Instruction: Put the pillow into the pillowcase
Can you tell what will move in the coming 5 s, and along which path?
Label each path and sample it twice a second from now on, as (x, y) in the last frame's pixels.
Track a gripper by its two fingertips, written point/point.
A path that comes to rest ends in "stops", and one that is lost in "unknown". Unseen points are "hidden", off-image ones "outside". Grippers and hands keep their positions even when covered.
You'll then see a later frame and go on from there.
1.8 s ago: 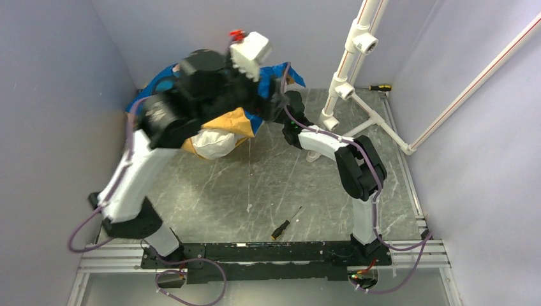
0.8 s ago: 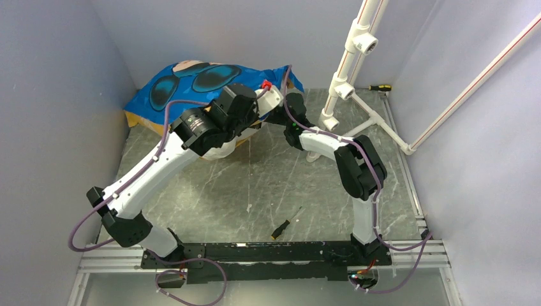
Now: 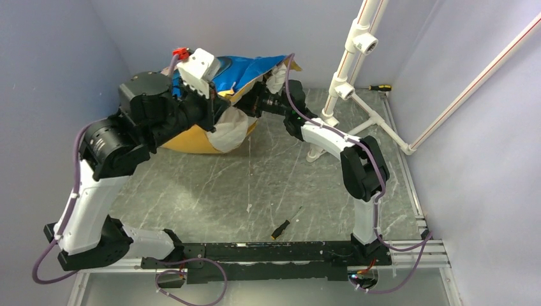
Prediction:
blue and yellow cartoon pillowcase: (208, 103) (199, 108) (191, 116) (188, 122) (191, 125) (198, 127) (200, 122) (201, 125) (201, 125) (202, 126) (205, 132)
white pillow: (210, 108) (202, 112) (195, 120) (195, 127) (197, 130) (200, 132) hidden (202, 129) (202, 129) (202, 128) hidden
robot's left gripper: (232, 102)/(232, 102) (254, 114)/(254, 114) (271, 154)/(271, 154) (247, 128)/(247, 128) (260, 158)/(260, 158) (284, 209)/(284, 209) (279, 202)/(283, 230) (253, 143)/(269, 154) (255, 193)/(258, 197) (244, 160)/(260, 173) (228, 143)/(248, 147)
robot's right gripper: (229, 106)/(229, 106) (230, 110)/(230, 110) (234, 127)/(238, 131) (250, 134)/(270, 138) (266, 124)/(286, 125) (269, 130)/(289, 135) (266, 138)/(286, 142) (261, 136)/(283, 134) (266, 129)/(286, 130) (272, 184)/(278, 184) (266, 166)/(286, 160)

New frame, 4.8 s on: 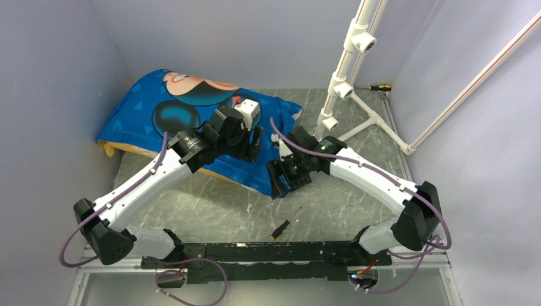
white PVC pipe stand: (372, 85) (372, 85) (369, 81) (372, 84) (377, 89) (371, 82) (372, 84) (368, 79) stops
robot's left gripper: (240, 144)/(259, 151) (207, 135)/(229, 134) (213, 129)/(233, 129) (209, 131)/(213, 131) (194, 134)/(194, 134) (178, 136)/(178, 136) (178, 137)/(178, 137) (181, 137)/(181, 137) (187, 134)/(187, 134) (183, 132)/(199, 128) (174, 114)/(198, 107)
robot's right gripper: (273, 197)/(290, 190) (268, 123)/(290, 122) (286, 121)/(291, 122) (287, 133)/(288, 134) (285, 132)/(287, 133) (292, 125)/(293, 126) (280, 102)/(299, 115) (265, 79)/(284, 89) (267, 108)/(287, 116) (272, 107)/(292, 116) (237, 102)/(259, 100)

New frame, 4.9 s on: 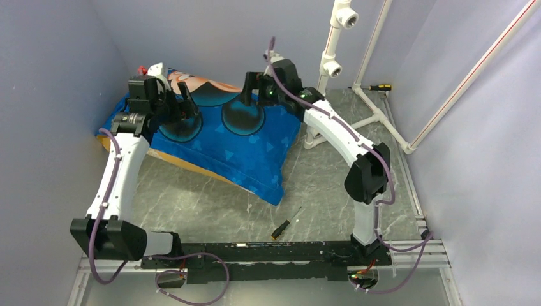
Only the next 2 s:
robot's left gripper: (174, 115)/(198, 108) (170, 118)/(194, 111) (159, 148)/(184, 143) (163, 156)/(186, 153) (168, 142)/(190, 141)
robot's right gripper: (240, 99)/(262, 99) (268, 152)/(291, 142) (326, 171)/(353, 173) (350, 167)/(374, 175) (350, 154)/(373, 160)

